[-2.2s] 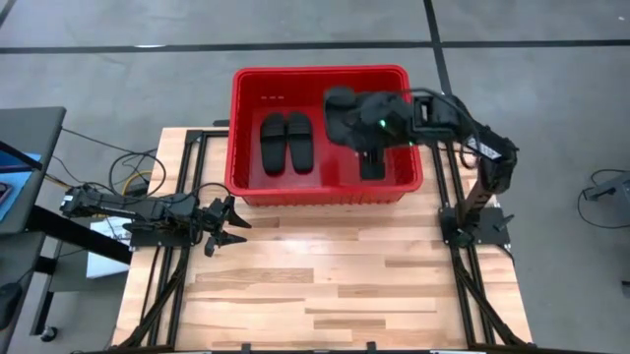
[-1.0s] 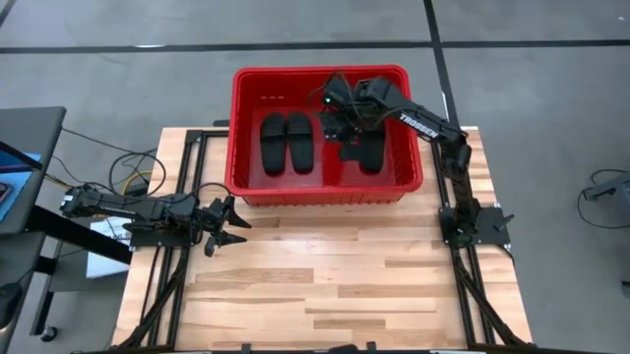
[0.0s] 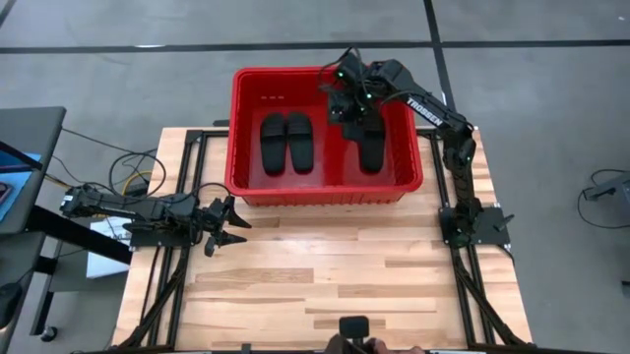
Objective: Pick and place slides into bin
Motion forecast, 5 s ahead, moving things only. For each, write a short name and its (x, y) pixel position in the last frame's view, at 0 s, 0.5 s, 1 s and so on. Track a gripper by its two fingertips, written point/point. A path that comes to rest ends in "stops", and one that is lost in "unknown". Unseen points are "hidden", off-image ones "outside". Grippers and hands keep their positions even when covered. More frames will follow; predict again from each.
black slide sandal: (350, 110) (346, 112) (342, 115) (343, 116) (344, 117) (345, 118) (345, 129) (345, 136) stops
robot's right gripper: (340, 120)/(340, 120) (337, 119)/(337, 119) (335, 126)/(335, 126) (344, 128)/(344, 128) (345, 131)/(345, 131) (344, 139)/(344, 139) (347, 162)/(347, 162) (341, 163)/(341, 163) (344, 159)/(344, 159) (342, 162)/(343, 159) (345, 153)/(346, 148)

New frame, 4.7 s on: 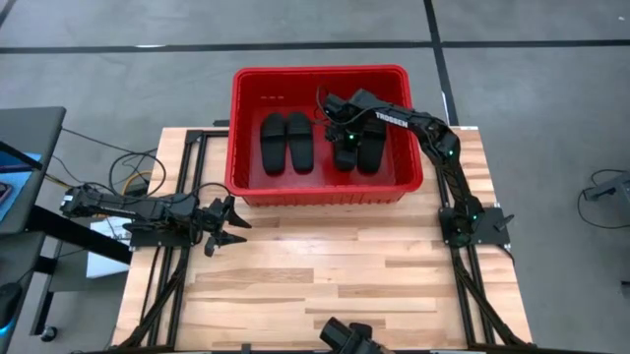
robot's left gripper: (251, 228)/(247, 240) (251, 228)/(247, 240) (251, 228)/(247, 240) (251, 228)/(247, 240) (251, 228)/(247, 240) (251, 228)/(247, 240) (251, 228)/(247, 240) (251, 228)/(247, 240) (251, 228)/(247, 240) (252, 226)/(248, 238) (252, 213)/(252, 226)
robot's right gripper: (343, 163)/(344, 158) (340, 137)/(342, 132) (353, 93)/(355, 88) (400, 98)/(402, 93) (400, 139)/(401, 135) (403, 195)/(401, 190) (401, 221)/(399, 217) (393, 231)/(391, 227) (390, 229)/(389, 224) (388, 222)/(387, 218) (388, 222)/(387, 218)

